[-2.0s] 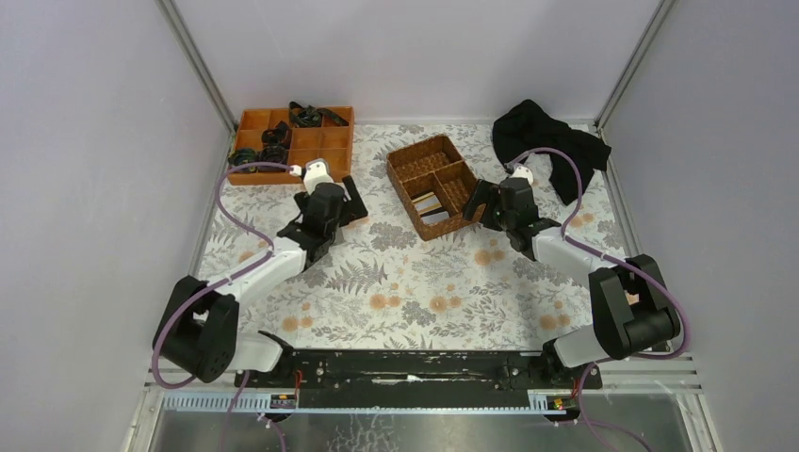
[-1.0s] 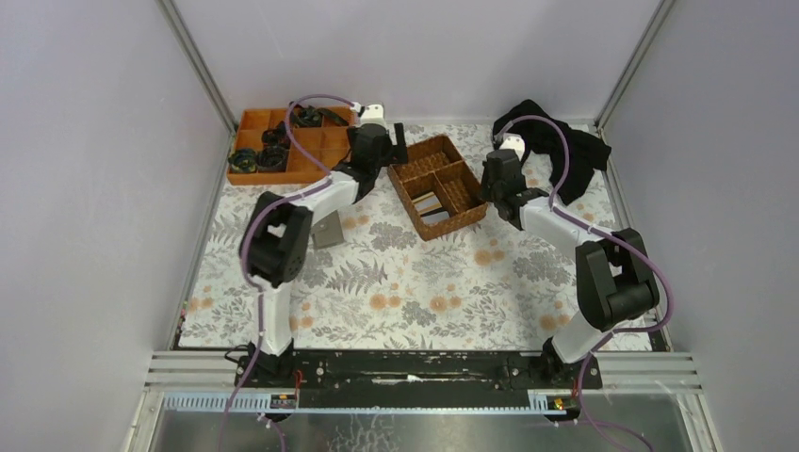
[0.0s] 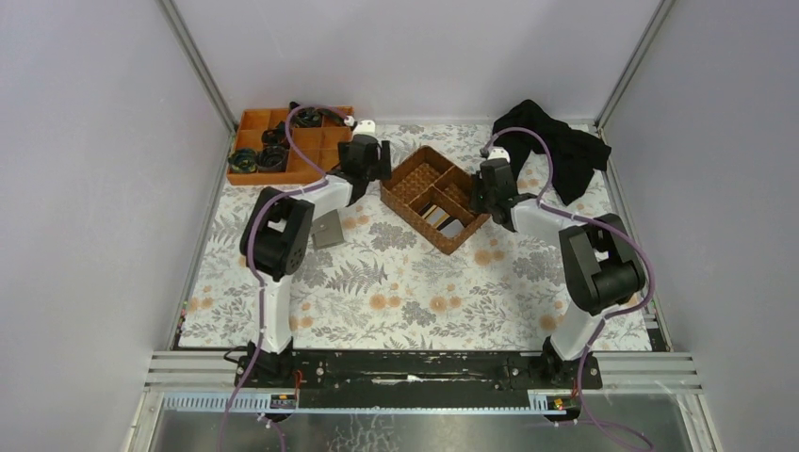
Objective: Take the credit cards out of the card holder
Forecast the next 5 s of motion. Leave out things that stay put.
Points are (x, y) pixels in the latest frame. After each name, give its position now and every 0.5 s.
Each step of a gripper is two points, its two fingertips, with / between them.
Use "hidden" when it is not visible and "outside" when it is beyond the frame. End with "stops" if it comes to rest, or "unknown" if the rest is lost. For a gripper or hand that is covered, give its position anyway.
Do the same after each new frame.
grey card holder: (327, 231) (327, 231) (327, 231) (327, 231) (325, 234) hidden (389, 257) (409, 266) stops
robot's left gripper: (353, 163)/(382, 163) (337, 191)/(368, 187) (325, 197)/(355, 188) (320, 219)/(350, 208) (305, 232)/(335, 217) (336, 233)/(352, 227) (379, 265)/(397, 262) (394, 264)/(425, 264) (377, 236)/(412, 236) (352, 251)/(384, 253) (342, 240)/(373, 234)
robot's right gripper: (473, 197)/(473, 197) (459, 177)/(468, 177) (446, 202)/(446, 202) (457, 210)/(457, 210) (439, 201)/(443, 200) (440, 217)/(445, 215) (443, 236)/(452, 234) (430, 255)/(443, 250) (414, 231)/(426, 226) (425, 251)/(439, 247) (407, 258)/(426, 248)

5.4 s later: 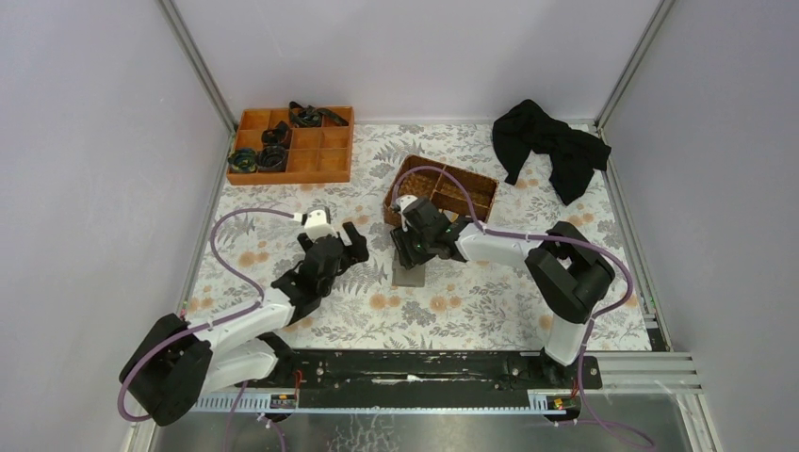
robot's left gripper: (336, 245)/(366, 238) (336, 253)/(365, 247) (384, 244)/(411, 256) (380, 242)/(399, 245) (376, 247)/(403, 251) (374, 258)/(394, 263) (379, 259)/(395, 265) (378, 259)/(392, 264) (379, 259)/(395, 265) (386, 260)/(398, 265) (386, 262)/(402, 270)
robot's right gripper: (400, 260)/(413, 252) (395, 268)/(406, 260) (408, 258)/(414, 254) (415, 280)/(415, 280) (413, 311)/(413, 311) (415, 281)/(415, 281) (415, 264)/(415, 264) (406, 257)/(406, 257) (402, 264)/(402, 264) stops

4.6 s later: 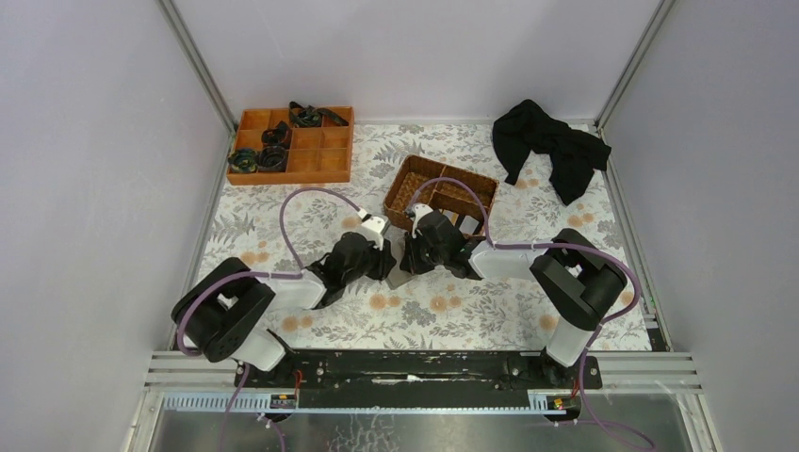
grey card holder: (396, 266) (396, 266) (399, 263) (400, 261) (395, 259) (391, 258) (391, 259) (393, 261) (389, 261) (380, 260) (380, 260)
robot's left gripper: (389, 259)/(398, 263) (385, 265)/(401, 275) (384, 264)/(396, 271) (395, 259)/(395, 259) (383, 258)/(383, 258) (383, 258)/(383, 258) (385, 261)/(385, 261) (391, 263)/(391, 263) (383, 261)/(383, 261) (372, 259)/(372, 259) (372, 258)/(372, 258)

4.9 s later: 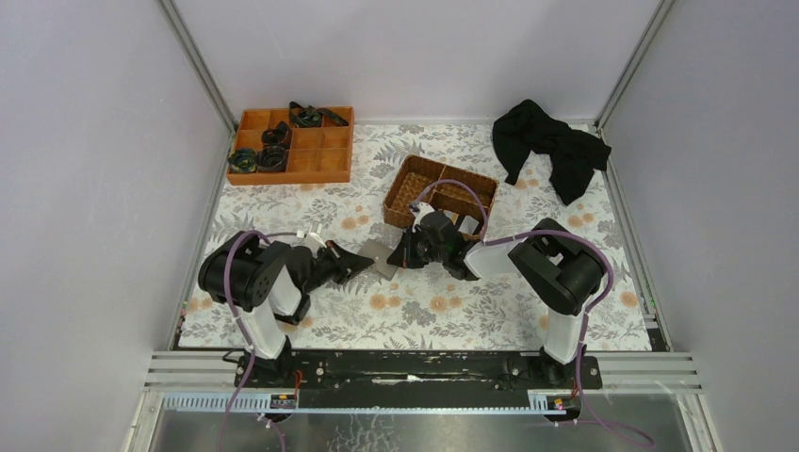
robot's left gripper: (372, 258)/(372, 258) (367, 242)/(378, 238) (362, 252)/(385, 255) (364, 254)/(386, 259) (366, 254)/(387, 260) (365, 255)/(389, 263) (368, 247)/(393, 255) (369, 256)/(391, 263) (376, 259)/(388, 263) (384, 261)/(384, 261) (379, 260)/(379, 260)

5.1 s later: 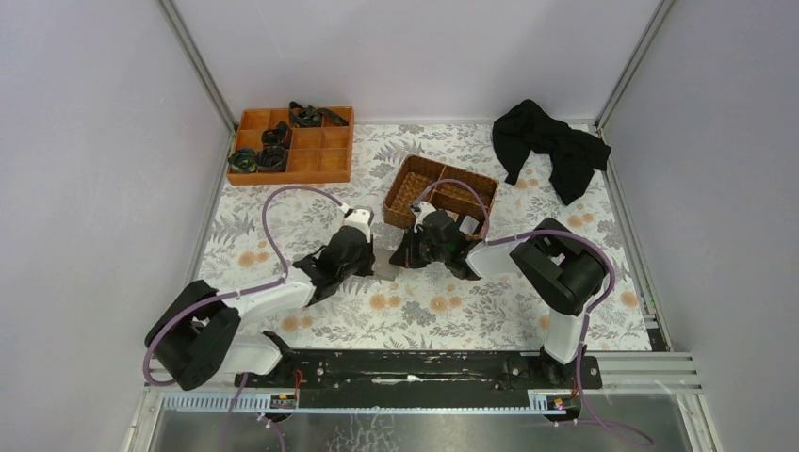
grey card holder: (382, 262) (380, 254) (373, 256) (374, 257) (374, 263) (372, 268) (370, 270) (368, 271) (369, 270) (375, 268) (378, 268)
robot's left gripper: (374, 258)/(374, 258) (357, 253)/(357, 253) (349, 252)/(349, 252) (362, 234)/(362, 234) (367, 238)/(367, 238) (355, 259)/(355, 259) (345, 261)/(345, 261) (332, 263)/(332, 263) (323, 265)/(323, 265) (290, 267)/(319, 251) (338, 236)/(367, 230)
robot's right gripper: (393, 260)/(393, 260) (395, 260)/(395, 260) (417, 282)/(419, 281) (415, 270)/(429, 265) (415, 259)/(422, 257) (393, 245)/(395, 245) (380, 253)/(380, 253) (368, 275)/(368, 275) (383, 272)/(383, 272) stops

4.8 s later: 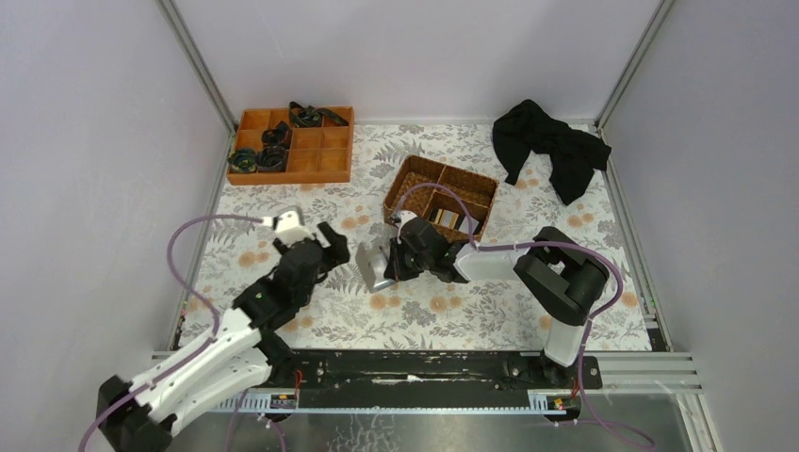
grey card holder: (377, 267) (379, 268) (378, 269) (379, 270) (382, 271) (390, 275) (419, 287) (428, 290) (415, 287) stops
robot's left gripper: (318, 246)/(347, 238) (369, 233)/(390, 229) (338, 248)/(372, 237) (343, 255)/(374, 245) (355, 261)/(375, 255) (367, 269)/(368, 269) (407, 273)/(408, 273) (404, 275)/(411, 275) (377, 269)/(404, 267) (406, 281)/(406, 281) (408, 275)/(408, 275)
robot's right gripper: (386, 272)/(386, 272) (385, 273)/(385, 273) (384, 272)/(384, 272) (382, 272)/(382, 272) (382, 272)/(382, 272) (395, 275)/(395, 275) (422, 272)/(422, 272) (415, 282)/(415, 282) (408, 281)/(408, 281) (408, 281)/(408, 281) (417, 284)/(420, 283)

